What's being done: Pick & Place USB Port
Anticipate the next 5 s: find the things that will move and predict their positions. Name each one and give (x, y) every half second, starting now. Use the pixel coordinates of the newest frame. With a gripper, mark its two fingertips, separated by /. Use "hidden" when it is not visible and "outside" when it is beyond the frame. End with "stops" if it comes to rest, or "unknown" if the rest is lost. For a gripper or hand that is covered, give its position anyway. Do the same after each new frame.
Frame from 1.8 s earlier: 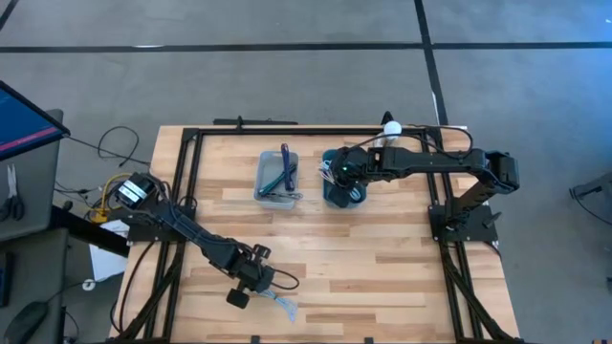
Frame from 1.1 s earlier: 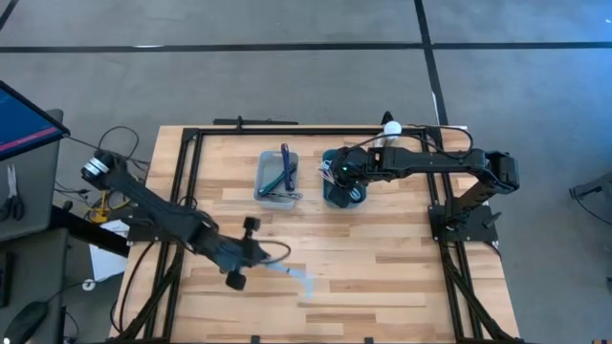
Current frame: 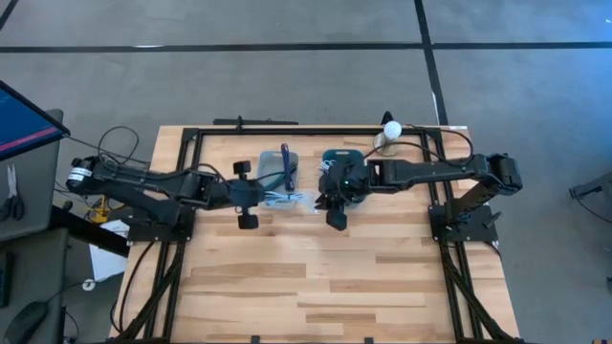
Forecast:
light blue bundled USB cable: (289, 200) (288, 200) (288, 200) (283, 204) (285, 206) (289, 204) (294, 195) (319, 175) (340, 168) (343, 173) (344, 175)
robot's left gripper: (267, 191)/(267, 192) (266, 192)/(266, 192) (266, 192)/(266, 192) (267, 195)/(267, 195) (266, 195)/(266, 195) (273, 192)/(273, 198) stops
robot's right gripper: (315, 209)/(315, 204) (308, 192)/(310, 185) (306, 203)/(307, 194) (302, 211)/(304, 202) (295, 216)/(295, 215) (299, 207)/(299, 207) (308, 198)/(308, 198) (331, 182)/(331, 182) (355, 171)/(355, 171) (356, 180)/(356, 180) (354, 184)/(355, 183)

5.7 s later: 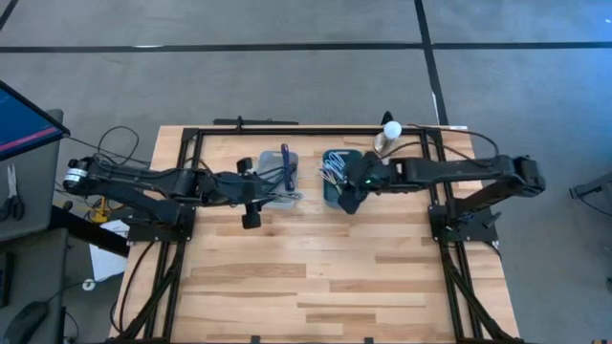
robot's left gripper: (274, 185)/(276, 198) (253, 192)/(251, 207) (256, 196)/(253, 210) (237, 193)/(233, 208) (212, 194)/(206, 209) (208, 197)/(202, 211) (201, 198)/(194, 213) stops
robot's right gripper: (338, 186)/(342, 179) (351, 193)/(352, 184) (356, 203)/(355, 194) (374, 200)/(372, 190) (396, 202)/(394, 192) (420, 200)/(416, 190) (424, 203)/(420, 194) (420, 198)/(417, 188) (414, 189)/(412, 179) (420, 181)/(419, 172) (432, 181)/(431, 172)

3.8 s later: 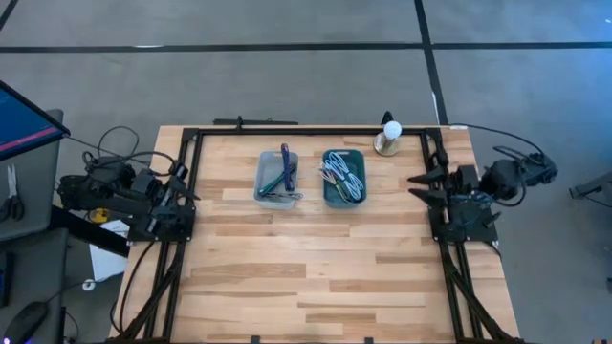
robot's left gripper: (201, 199)/(194, 213) (201, 199)/(194, 213) (201, 199)/(194, 213) (204, 196)/(198, 210) (221, 205)/(216, 218) (239, 211)/(236, 224) (244, 214)/(241, 226) stops
robot's right gripper: (411, 191)/(410, 181) (413, 182)/(412, 173) (437, 178)/(435, 169) (428, 182)/(426, 173) (412, 189)/(411, 180) (400, 196)/(399, 188) (390, 200)/(389, 193) stops

